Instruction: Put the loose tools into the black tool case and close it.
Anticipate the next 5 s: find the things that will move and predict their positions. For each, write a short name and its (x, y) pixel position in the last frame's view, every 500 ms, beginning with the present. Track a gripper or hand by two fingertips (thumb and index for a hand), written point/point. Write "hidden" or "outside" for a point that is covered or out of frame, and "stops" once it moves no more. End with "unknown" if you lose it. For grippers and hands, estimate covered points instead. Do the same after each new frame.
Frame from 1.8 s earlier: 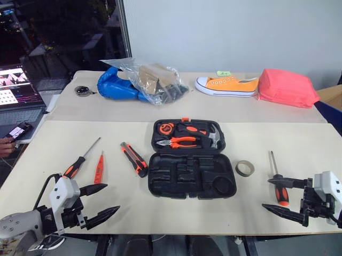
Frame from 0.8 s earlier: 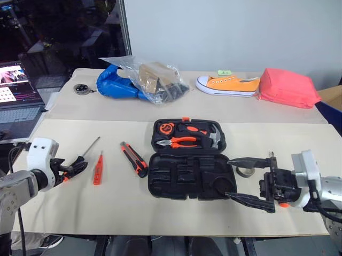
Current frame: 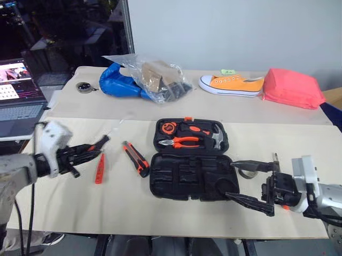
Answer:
black and orange screwdriver: (102, 142) (168, 156) (173, 158) (176, 156) (177, 155) (177, 155) (179, 155) stops
left gripper: (96, 146)/(102, 151) (157, 153)/(160, 161) (161, 154)/(162, 162) (164, 153)/(164, 160) (166, 146)/(162, 158) (170, 141)/(168, 156) (177, 150)/(176, 157) (181, 155)/(180, 158) (184, 154)/(183, 157) (185, 152)/(185, 155) (180, 142)/(184, 148)
right gripper: (230, 164)/(225, 194) (260, 169)/(250, 195) (262, 164)/(252, 192) (261, 160)/(251, 188) (260, 160)/(250, 187) (263, 161)/(252, 188) (270, 163)/(257, 188) (273, 164)/(259, 188) (273, 163)/(258, 187) (274, 162)/(259, 185) (280, 159)/(262, 179)
human hand: outside outside (7, 137)/(6, 129) (8, 135)/(7, 128) (5, 135)/(5, 128) (5, 137)/(4, 130) (9, 137)/(9, 131) (11, 136)/(11, 131) (11, 128)/(9, 124) (11, 121)/(8, 117) outside

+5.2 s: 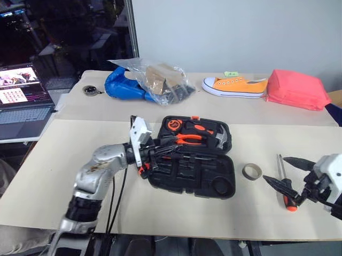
black and orange screwdriver: (285, 186) (285, 186) (287, 187) (266, 174) (209, 157) (211, 164) (208, 165) (205, 166) stops
left gripper: (178, 138)/(183, 145) (181, 145)/(183, 174) (185, 146)/(189, 178) (170, 142)/(179, 171) (135, 154)/(143, 180) (133, 154)/(143, 181) (133, 152)/(143, 181) (133, 155)/(142, 183) (130, 155)/(140, 182) (122, 154)/(136, 176) (107, 154)/(123, 166)
right gripper: (283, 158)/(263, 176) (304, 181)/(281, 187) (297, 189)/(287, 192) (275, 177)/(269, 181) (221, 155)/(221, 164) (221, 159)/(221, 167) (219, 161)/(219, 169) (213, 150)/(212, 165) (206, 159)/(207, 163) (205, 164)/(205, 167) (210, 162)/(211, 170)

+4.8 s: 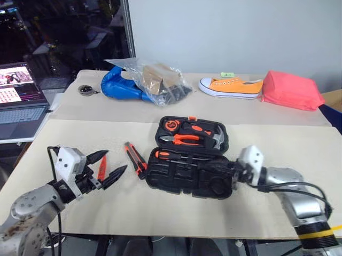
orange voltage tester pen: (104, 169) (104, 169) (104, 169) (119, 158) (147, 156) (173, 165) stops
left gripper: (108, 150)/(127, 165) (104, 159)/(118, 166) (99, 167)/(108, 167) (116, 157)/(122, 160) (142, 154)/(146, 159) (167, 162)/(167, 168) (170, 164)/(171, 170) (173, 161)/(172, 167) (175, 161)/(174, 164) (177, 162)/(176, 165) (178, 166)/(177, 169)
right gripper: (206, 164)/(207, 167) (217, 159)/(217, 176) (227, 154)/(227, 185) (231, 157)/(227, 186) (242, 161)/(236, 189) (255, 163)/(248, 191) stops

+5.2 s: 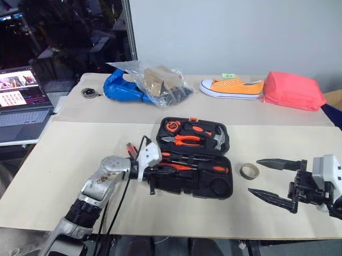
orange and black utility knife: (138, 159) (138, 159) (138, 159) (138, 159) hidden hidden hidden (138, 159) (138, 159) (137, 160) (151, 164)
left gripper: (177, 169)/(176, 172) (181, 161)/(180, 163) (178, 164)/(177, 166) (170, 161)/(169, 163) (175, 161)/(174, 163) (175, 159)/(174, 161) (175, 157)/(174, 159) (114, 132)/(128, 137) (130, 156)/(144, 151) (132, 162)/(142, 161) (144, 164)/(150, 167)
right gripper: (256, 162)/(248, 189) (256, 161)/(248, 188) (255, 162)/(248, 189) (255, 162)/(248, 189) (255, 161)/(247, 189) (254, 161)/(247, 188) (253, 160)/(246, 188) (242, 142)/(237, 175) (224, 139)/(219, 171) (224, 139)/(219, 171) (237, 147)/(233, 178)

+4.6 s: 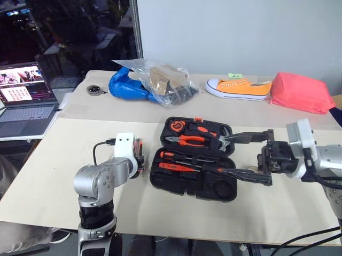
orange and black utility knife: (137, 158) (154, 165) (171, 172) (181, 177) (182, 182) stops
left gripper: (132, 161)/(142, 160) (147, 165)/(152, 168) (161, 170)/(162, 177) (170, 168)/(166, 179) (169, 159)/(159, 175) (175, 169)/(176, 175) (176, 179)/(176, 181) (180, 177)/(179, 180) (185, 177)/(184, 179) (178, 165)/(177, 167) (177, 169)/(176, 172)
right gripper: (224, 139)/(220, 171) (241, 149)/(236, 180) (258, 160)/(253, 190) (265, 164)/(259, 194) (263, 163)/(256, 193) (262, 162)/(255, 191) (261, 161)/(255, 190) (258, 163)/(252, 192) stops

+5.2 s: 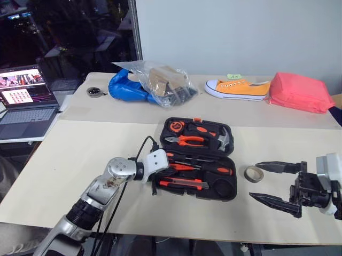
roll of tape: (254, 174) (254, 174) (254, 174) (254, 174) (254, 174) (254, 174) (257, 173) (239, 177) (225, 185) (223, 188) (224, 189)
left gripper: (178, 170)/(177, 173) (184, 163)/(183, 165) (186, 161)/(185, 164) (181, 165)/(180, 168) (185, 155)/(184, 157) (174, 153)/(178, 178) (177, 155)/(178, 183) (171, 159)/(174, 188) (166, 159)/(171, 187) (159, 139)/(169, 157) (159, 127)/(166, 135)
right gripper: (255, 165)/(249, 193) (256, 159)/(247, 185) (257, 157)/(247, 181) (258, 159)/(247, 183) (260, 158)/(247, 180) (264, 167)/(254, 189) (259, 171)/(251, 181) (237, 178)/(231, 185) (223, 185)/(219, 194) (218, 160)/(213, 169) (222, 139)/(219, 145)

